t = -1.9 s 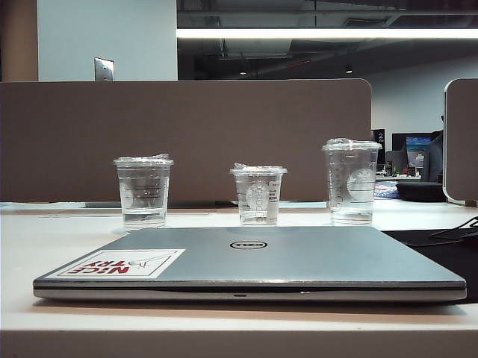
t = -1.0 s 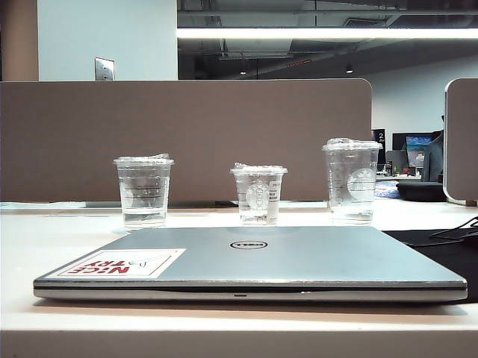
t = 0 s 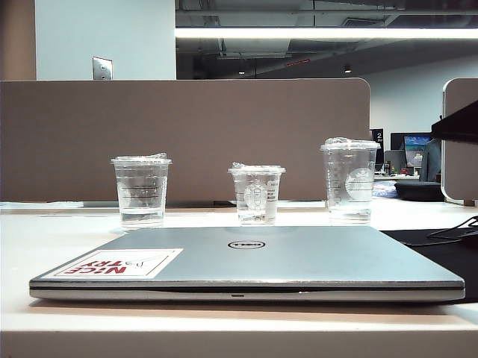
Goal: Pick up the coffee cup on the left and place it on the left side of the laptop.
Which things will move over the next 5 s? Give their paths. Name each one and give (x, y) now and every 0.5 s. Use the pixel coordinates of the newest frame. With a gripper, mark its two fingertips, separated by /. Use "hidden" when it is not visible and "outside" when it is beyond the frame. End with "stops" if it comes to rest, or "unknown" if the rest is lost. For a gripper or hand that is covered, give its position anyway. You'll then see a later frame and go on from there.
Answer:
medium clear plastic lidded cup: (143, 192) (143, 192) (143, 192) (143, 192) (143, 192) (149, 192) (154, 192) stops
robot's left gripper: outside outside/(45, 101) (76, 204)/(115, 202) (98, 225)/(132, 227) (118, 226)/(148, 232) (133, 221)/(162, 225) (138, 220)/(166, 225) (142, 219)/(169, 223) (143, 217)/(170, 220) (145, 214)/(171, 219) (146, 211)/(171, 217)

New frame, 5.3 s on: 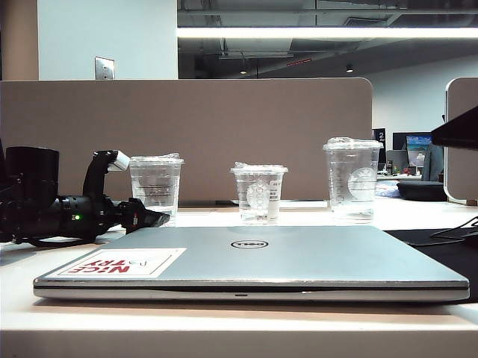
medium clear plastic lidded cup: (155, 192) (157, 192) (157, 192) (156, 192) (150, 186) (124, 175) (99, 166) (82, 176) (79, 191) (83, 198) (83, 201)
robot's left gripper: (146, 211)/(171, 217) (153, 212)/(178, 216) (150, 212)/(176, 216) (153, 212)/(172, 215) (148, 207)/(165, 209) (136, 199)/(150, 199) (101, 189)/(119, 189) (82, 209)/(103, 210) (73, 222)/(94, 225) (76, 228)/(99, 232) (75, 245)/(101, 255)

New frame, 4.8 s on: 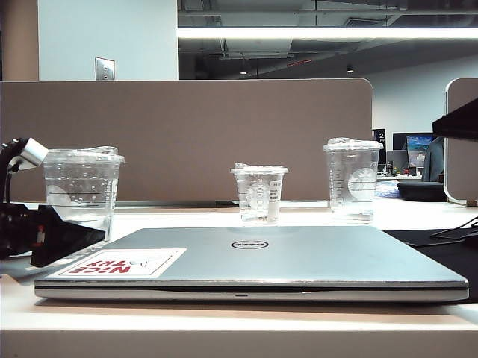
robot's left gripper: (77, 239)/(98, 244) (74, 245)/(101, 254) (43, 251)/(73, 259) outside/(33, 262) outside outside outside outside outside outside outside
robot's right gripper: (442, 130)/(442, 130) (442, 131)/(442, 131) (442, 131)/(442, 131) (442, 131)/(442, 131) (442, 131)/(442, 131) (466, 132)/(466, 132) outside outside outside stops

